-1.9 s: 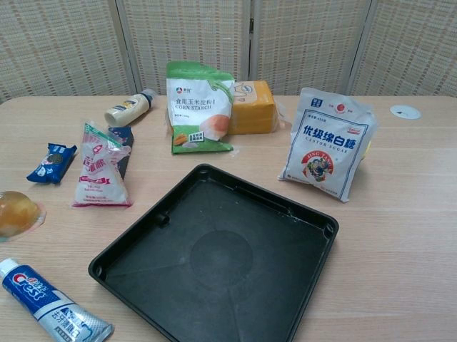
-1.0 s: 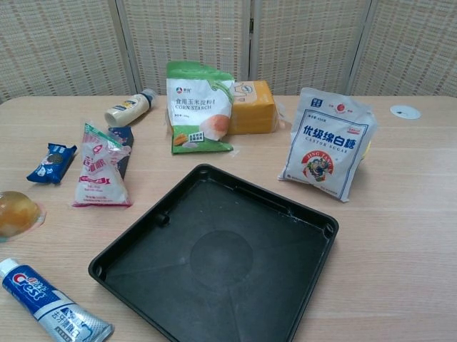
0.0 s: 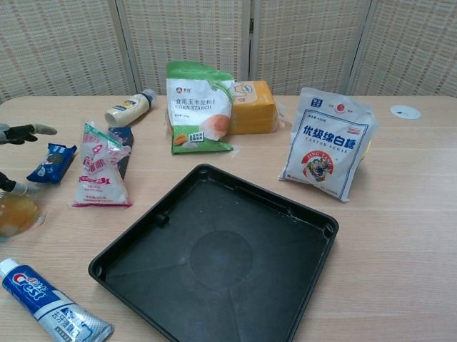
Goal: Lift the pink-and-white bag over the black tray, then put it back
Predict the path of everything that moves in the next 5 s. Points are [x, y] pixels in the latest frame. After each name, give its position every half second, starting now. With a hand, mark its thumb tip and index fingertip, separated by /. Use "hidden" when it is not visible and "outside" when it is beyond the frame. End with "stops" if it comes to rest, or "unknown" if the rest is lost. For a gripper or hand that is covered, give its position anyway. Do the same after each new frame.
pink-and-white bag: [102, 169] [102, 169] [102, 169] [105, 172] [109, 175] [109, 181] [109, 192] [109, 198] [107, 197] [101, 182] [104, 161]
five-fingered robot hand: [39, 191]/[56, 132] [68, 197]/[86, 141] [85, 198]/[100, 145] [96, 202]/[110, 151] [103, 203]/[115, 157] [104, 209]/[116, 165] [101, 223]/[113, 178] [102, 229]/[113, 188] [102, 228]/[113, 190] [99, 210]/[108, 173] [101, 189]/[114, 149]

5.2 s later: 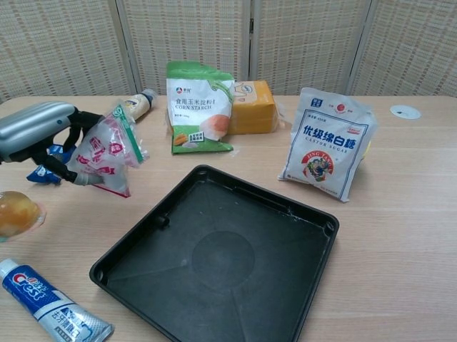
pink-and-white bag: [108, 152] [129, 157] [134, 179] [135, 191] [134, 197] [137, 213] [143, 197] [154, 192] [140, 155] [116, 133] [110, 145]
five-fingered robot hand: [103, 180]/[119, 137] [120, 180]/[149, 140] [119, 192]/[155, 166] [115, 199]/[154, 181] [110, 202]/[151, 188] [113, 214]/[155, 205] [117, 199]/[161, 185] [131, 206]/[174, 175] [130, 185]/[157, 134] [112, 165]/[126, 115] [102, 168]/[118, 125]

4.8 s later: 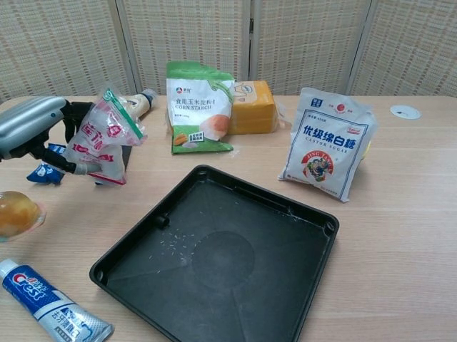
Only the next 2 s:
pink-and-white bag: [106, 140] [116, 153] [131, 182] stops
five-fingered robot hand: [101, 168]/[114, 123] [103, 167]/[124, 129] [99, 167]/[120, 115] [81, 144]/[94, 88] outside

